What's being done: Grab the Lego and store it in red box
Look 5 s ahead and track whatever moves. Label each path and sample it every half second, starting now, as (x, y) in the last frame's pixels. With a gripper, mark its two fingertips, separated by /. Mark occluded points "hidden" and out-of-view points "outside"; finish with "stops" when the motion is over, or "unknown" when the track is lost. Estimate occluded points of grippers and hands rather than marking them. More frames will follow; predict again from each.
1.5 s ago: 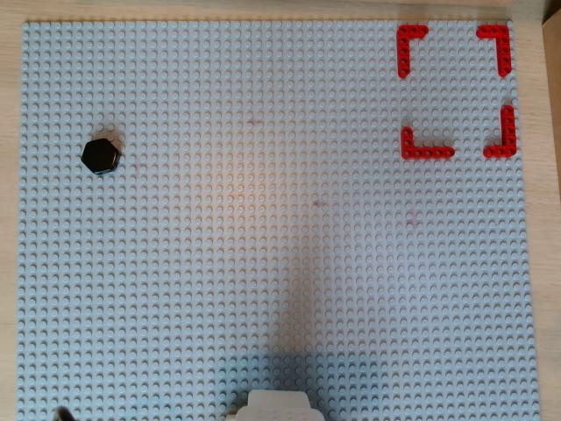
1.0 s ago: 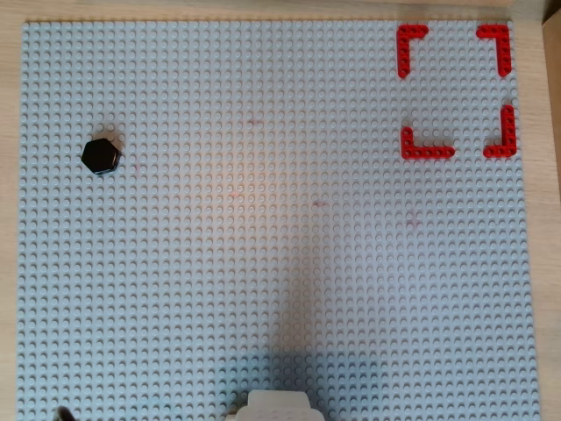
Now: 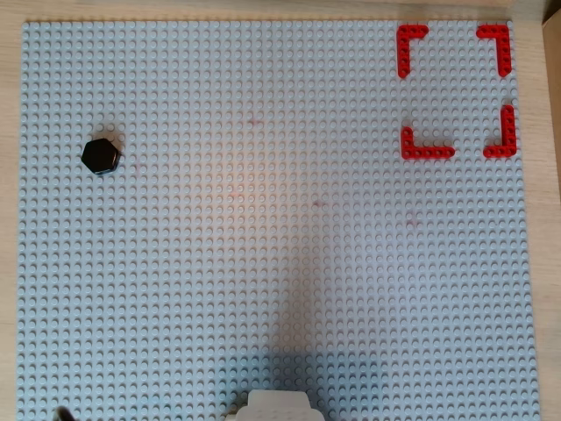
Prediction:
black hexagonal Lego piece: (101, 156) hidden hidden hidden hidden hidden hidden hidden (98, 159) (88, 166) (89, 168)
white robot gripper: outside outside outside (123, 215)/(145, 206) (92, 145)/(118, 134) (77, 146)/(112, 131) (66, 142)/(110, 123) (65, 160)/(110, 140) (65, 171)/(110, 148) (70, 174)/(111, 153) (71, 173)/(105, 156)

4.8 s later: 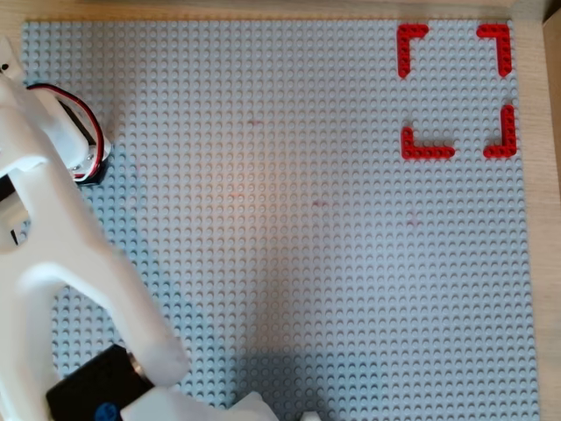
black hexagonal Lego piece: (89, 168) hidden hidden hidden hidden (459, 92) (462, 123) (463, 124) hidden (463, 124) (463, 124)
white robot gripper: (71, 173)/(105, 156) outside outside outside outside (443, 83)/(478, 98) (445, 109)/(483, 125) (468, 55)/(515, 73) (426, 118)/(474, 133) outside outside

